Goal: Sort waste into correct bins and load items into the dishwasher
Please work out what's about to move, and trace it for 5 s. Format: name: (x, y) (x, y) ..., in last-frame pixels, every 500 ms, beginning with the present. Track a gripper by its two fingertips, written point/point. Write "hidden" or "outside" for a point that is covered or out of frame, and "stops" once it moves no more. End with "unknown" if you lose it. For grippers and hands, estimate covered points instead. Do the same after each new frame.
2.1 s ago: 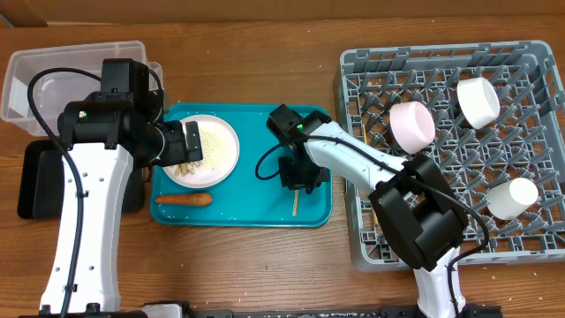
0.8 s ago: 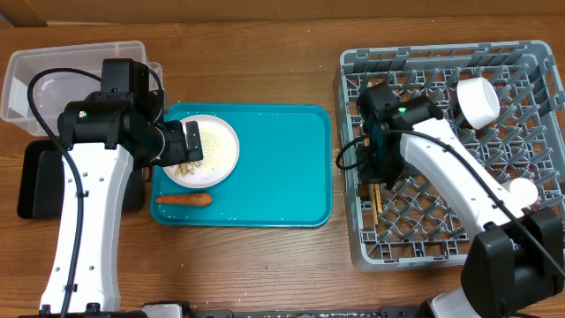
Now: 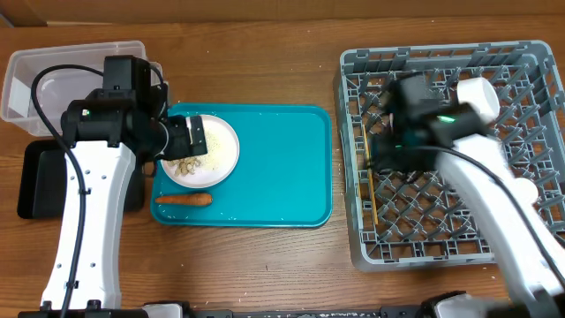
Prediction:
pale pink plate: (200, 151) (200, 151) (200, 151) (200, 151) (200, 150) (199, 150) (198, 149) (181, 150) (160, 151) (134, 155) (104, 161)
rice and peanut scraps: (198, 154) (198, 154) hidden hidden hidden hidden hidden hidden hidden hidden (99, 176)
robot's left gripper: (159, 152)/(206, 142) (205, 143)/(249, 143) (229, 162)/(260, 164) (233, 169)/(258, 173) (237, 169)/(240, 170) (235, 165)/(235, 165) (234, 154)/(234, 154) (227, 160)/(227, 160) (213, 155)/(213, 155) (174, 149)/(174, 149) (143, 145)/(143, 145)
robot's right gripper: (378, 157)/(404, 158) (433, 152)/(462, 161) (431, 151)/(460, 161) (431, 151)/(459, 161) (431, 151)/(459, 161) (431, 151)/(459, 161) (431, 151)/(459, 161) (431, 151)/(459, 161) (431, 153)/(459, 163) stops

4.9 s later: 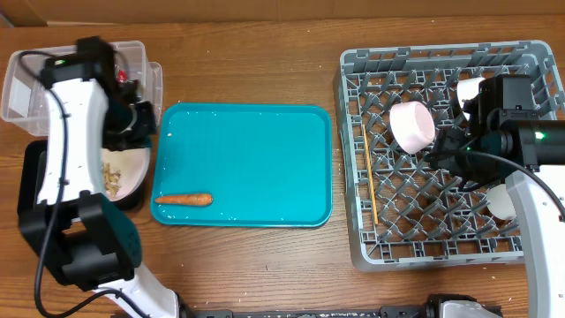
pale pink plate: (109, 161) (93, 162) (88, 156) (89, 151) (94, 147) (116, 144) (207, 138) (245, 166) (249, 171) stops
rice and peanut scraps: (104, 173) (88, 184) stops
robot's left gripper: (148, 145)/(149, 145) (120, 143)/(120, 143) (97, 137)/(97, 137) (84, 133)/(84, 132) (85, 129)/(85, 129) (99, 128)/(99, 128) (230, 135)/(230, 135) (280, 171)/(280, 171) (233, 144)/(273, 144) (105, 173)/(150, 142) (94, 186)/(137, 151)
robot's right gripper: (431, 156)/(459, 166) (431, 156)/(459, 166) (431, 156)/(459, 166) (431, 157)/(459, 167) (431, 157)/(459, 167) (431, 157)/(459, 167) (431, 157)/(460, 167) (431, 157)/(460, 167) (418, 148)/(460, 161) (336, 146)/(372, 143) (278, 173)/(298, 172)

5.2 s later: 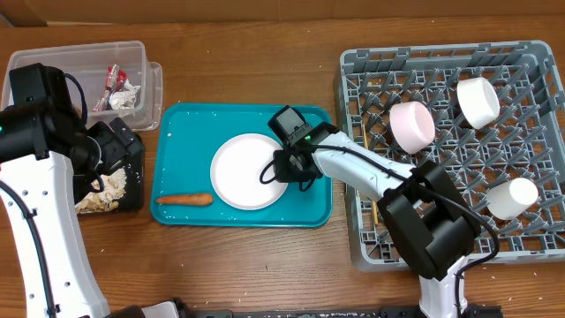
pale pink plate: (249, 171) (338, 71) (454, 82) (478, 96) (449, 105) (441, 106) stops
orange carrot: (185, 200) (185, 200) (185, 200) (185, 200) (185, 200) (185, 200) (185, 200) (185, 200) (180, 194) (169, 179) (158, 164)
robot's left gripper: (94, 186)/(137, 151) (94, 184)/(137, 149) (94, 184)/(137, 149) (94, 184)/(137, 149) (94, 183)/(137, 149) (97, 186)/(140, 152) (153, 207)/(193, 179) (175, 221)/(200, 186) (177, 218)/(199, 183) (182, 205)/(191, 193) (160, 165)/(164, 160)
robot's right gripper: (287, 174)/(290, 174) (393, 81)/(394, 82) (542, 105)/(542, 106) (502, 137)/(502, 137) (414, 145)/(445, 153) (437, 122)/(482, 146) (470, 138)/(509, 169) (462, 139)/(501, 169) stops

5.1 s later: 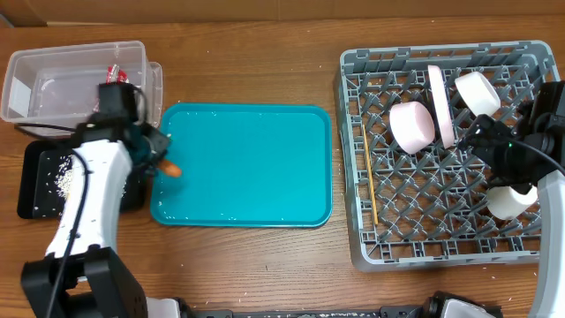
orange carrot: (156, 161) (91, 178) (87, 194) (89, 194) hidden (89, 194) stops
robot's left gripper: (147, 160)/(151, 155) (82, 183)/(86, 176) (87, 194)/(94, 182) (88, 168)/(99, 150) (157, 160)/(190, 144) (159, 208)/(201, 196) (143, 217)/(193, 206) stops
robot's right gripper: (461, 140)/(500, 169) (461, 140)/(500, 169) (461, 140)/(500, 169) (456, 136)/(495, 164) (363, 143)/(404, 142) (352, 166)/(394, 165) (382, 178)/(427, 178) (393, 199)/(440, 200) (393, 199)/(441, 200) (406, 175)/(454, 172) (398, 180)/(444, 173)

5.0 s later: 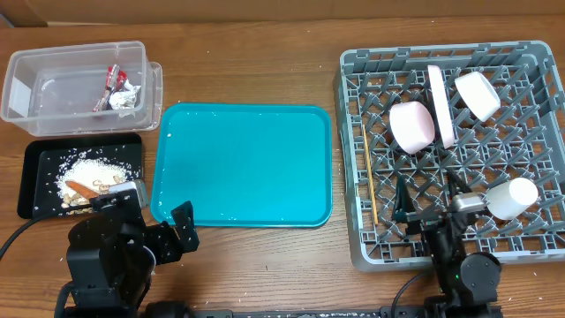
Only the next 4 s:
robot's left gripper: (139, 215)/(189, 205) (139, 215)/(189, 205) (139, 215)/(189, 205) (139, 215)/(189, 205) (142, 211)/(190, 202) (151, 182)/(198, 181) (159, 186)/(206, 187) stops

